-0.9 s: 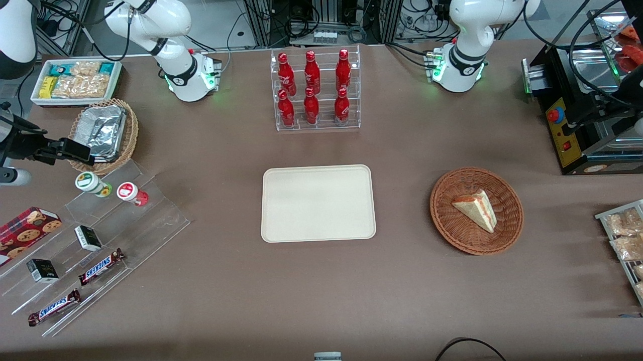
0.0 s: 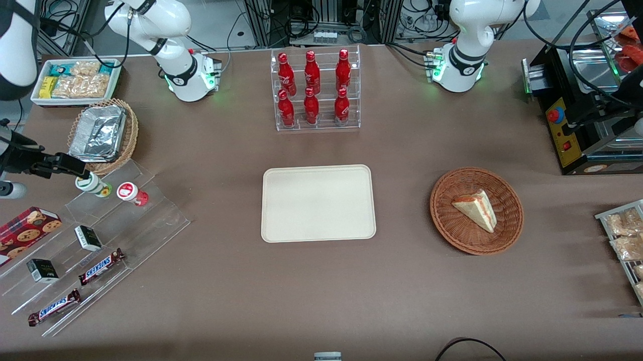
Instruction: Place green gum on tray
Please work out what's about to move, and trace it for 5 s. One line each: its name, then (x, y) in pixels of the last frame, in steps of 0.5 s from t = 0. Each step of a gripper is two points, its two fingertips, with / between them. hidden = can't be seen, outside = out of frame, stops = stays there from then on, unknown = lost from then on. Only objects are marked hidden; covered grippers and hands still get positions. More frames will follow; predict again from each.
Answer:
green gum bottle: (93, 185) (93, 185) (93, 185) (93, 185) (93, 185) (93, 185) (91, 184) (86, 183) (101, 181) (155, 178) (209, 176)
gripper: (53, 175)/(88, 176) (47, 191)/(81, 183) (60, 191)/(91, 178) (70, 190)/(100, 176) (72, 191)/(101, 177) (75, 191)/(103, 177) (82, 190)/(100, 181) (67, 187)/(86, 177) (77, 185)/(98, 174) (130, 183)/(151, 174) (195, 177)/(216, 171)

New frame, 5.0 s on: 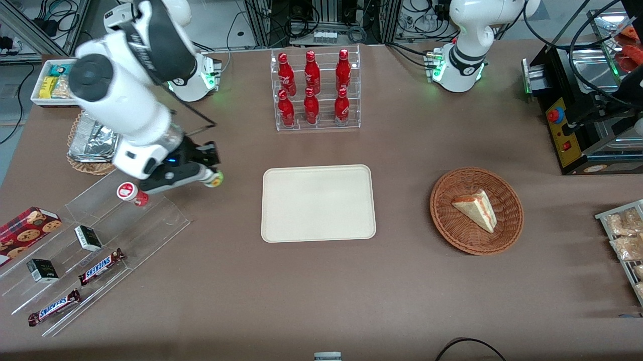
green gum bottle: (209, 176) hidden hidden hidden hidden hidden hidden hidden (318, 194) stops
gripper: (195, 177)/(216, 171) (262, 181)/(282, 178) (299, 189)/(316, 187) (312, 193)/(328, 193) (311, 195)/(328, 194) (311, 195)/(327, 195) (305, 197)/(329, 197) (294, 198)/(322, 199) (250, 184)/(282, 183) (168, 173)/(203, 168) (90, 172)/(126, 168)

